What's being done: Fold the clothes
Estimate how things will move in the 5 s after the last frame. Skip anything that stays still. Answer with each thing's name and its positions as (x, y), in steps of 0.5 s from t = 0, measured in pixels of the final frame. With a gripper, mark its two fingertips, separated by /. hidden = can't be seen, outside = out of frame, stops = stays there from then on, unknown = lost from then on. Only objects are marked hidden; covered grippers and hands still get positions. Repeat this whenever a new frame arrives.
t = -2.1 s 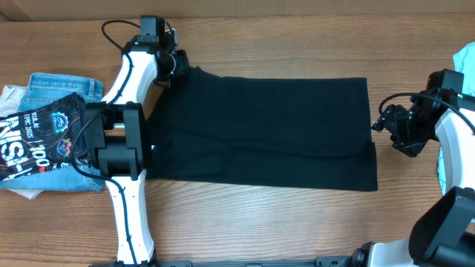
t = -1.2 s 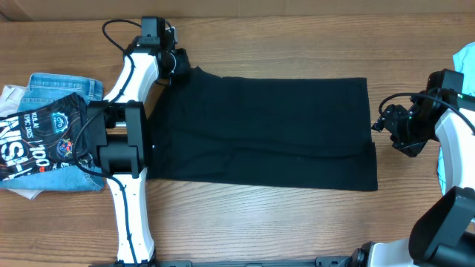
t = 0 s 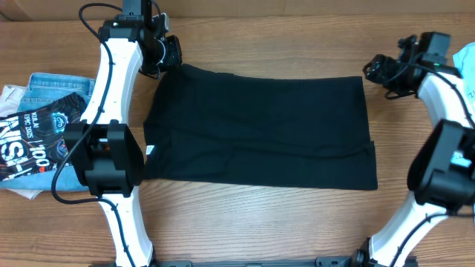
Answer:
black t-shirt: (260, 129) (260, 129) (260, 129) (260, 137) (260, 151) (260, 154) (260, 155) (260, 155) (260, 155) (266, 153) (270, 151)
robot's left gripper: (178, 63)/(178, 63) (183, 65)/(183, 65) (180, 65)/(180, 65) (179, 85)/(179, 85) (174, 120)/(174, 120) (177, 140)/(177, 140) (169, 146)/(178, 144) (172, 141)/(180, 139) (172, 137)/(184, 134) stops
robot's right gripper: (363, 70)/(384, 80) (349, 73)/(365, 78) (359, 81)/(360, 81) (378, 97)/(378, 97) (385, 131)/(385, 131) (384, 144)/(385, 145) (384, 146)/(389, 149) (375, 140)/(394, 149) (357, 150)/(383, 163) (358, 161)/(358, 161) (386, 140)/(386, 140)

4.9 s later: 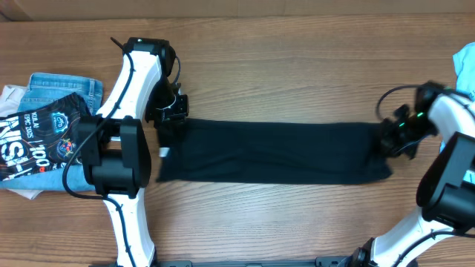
black t-shirt: (272, 151) (264, 149) (252, 150) (252, 150) (252, 150) (252, 150) (251, 149) (245, 147) (231, 143) (217, 138) (220, 139)
robot's left gripper: (174, 134)/(184, 132) (174, 133)/(184, 131) (174, 133)/(185, 131) (173, 133)/(185, 131) (168, 138)/(189, 134) (170, 150)/(191, 145) (191, 160)/(196, 158) (162, 144)/(163, 144) (140, 117)/(140, 117) (209, 119)/(209, 119) (226, 123)/(231, 123)
robot's right gripper: (378, 150)/(378, 150) (342, 135)/(343, 135) (289, 141)/(295, 140) (281, 143)/(298, 141) (292, 137)/(310, 136) (322, 123)/(343, 125) (322, 122)/(344, 125) (323, 123)/(344, 125) (322, 122)/(344, 125) (326, 121)/(348, 124) (329, 121)/(350, 124)

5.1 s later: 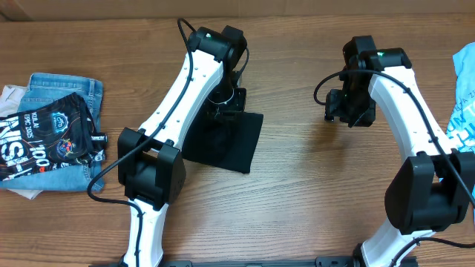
black t-shirt: (221, 139) (222, 139) (223, 139) (220, 137) (218, 135) (217, 134) (227, 142) (237, 145) (240, 142) stops
robot's left gripper: (226, 123)/(231, 123) (226, 126)/(234, 126) (227, 130)/(235, 131) (177, 92)/(194, 90) (170, 87)/(190, 83) (169, 88)/(190, 84) (169, 89)/(191, 85) (175, 94)/(197, 91) (187, 120)/(206, 119) (197, 146)/(209, 146) (190, 104)/(224, 102)
robot's right gripper: (329, 121)/(350, 124) (328, 121)/(351, 124) (325, 120)/(349, 124) (262, 127)/(284, 125) (227, 154)/(249, 148) (237, 160)/(244, 158) (262, 179)/(262, 179) (276, 163)/(283, 162) (286, 138)/(294, 137) (305, 131)/(318, 130) (306, 130)/(321, 129)

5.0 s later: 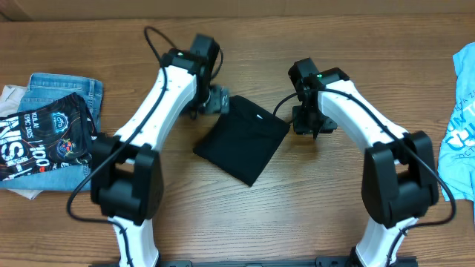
black t-shirt: (242, 140) (242, 140) (242, 140) (229, 137) (155, 109) (99, 121) (63, 122) (54, 126) (52, 127) (49, 128) (48, 129)
robot's left gripper: (188, 109)/(222, 107) (215, 104)/(243, 106) (236, 113)/(247, 114) (229, 112)/(230, 112) (154, 82)/(155, 82) (85, 94)/(86, 94) (25, 98)/(26, 98) (26, 111)/(27, 110) outside/(29, 97) (24, 107)/(47, 89) (106, 86)/(142, 75)
robot's right gripper: (306, 131)/(321, 130) (306, 131)/(322, 130) (306, 131)/(322, 130) (307, 133)/(323, 132) (332, 120)/(349, 122) (335, 119)/(352, 121) (335, 119)/(352, 121) (335, 120)/(352, 122) (334, 121)/(351, 122) (333, 120)/(351, 122) (306, 92)/(342, 96)

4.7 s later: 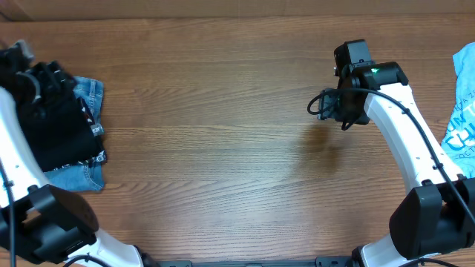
robot's left gripper: (57, 99)/(80, 82) (142, 84)/(180, 81) (144, 89)/(188, 94) (136, 120)/(187, 129) (126, 138)/(175, 143) (135, 135)/(181, 141) (144, 134)/(187, 141) (151, 134)/(192, 143) (154, 136)/(194, 145) (154, 136)/(194, 145) (155, 127)/(196, 134)
robot's right gripper: (323, 113)/(348, 116) (304, 78)/(340, 81) (322, 73)/(362, 77) (355, 123)/(400, 129) (354, 149)/(398, 156) (355, 150)/(399, 157) (359, 137)/(402, 140) (330, 152)/(368, 147) stops

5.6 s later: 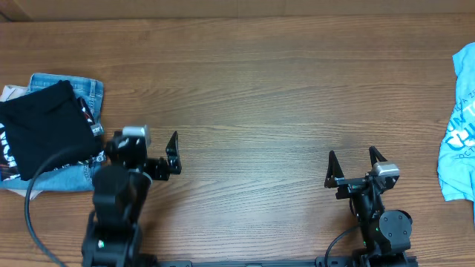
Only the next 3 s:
robot's left gripper: (134, 132)/(175, 133) (127, 147)/(168, 149) (128, 157)/(168, 157) stops

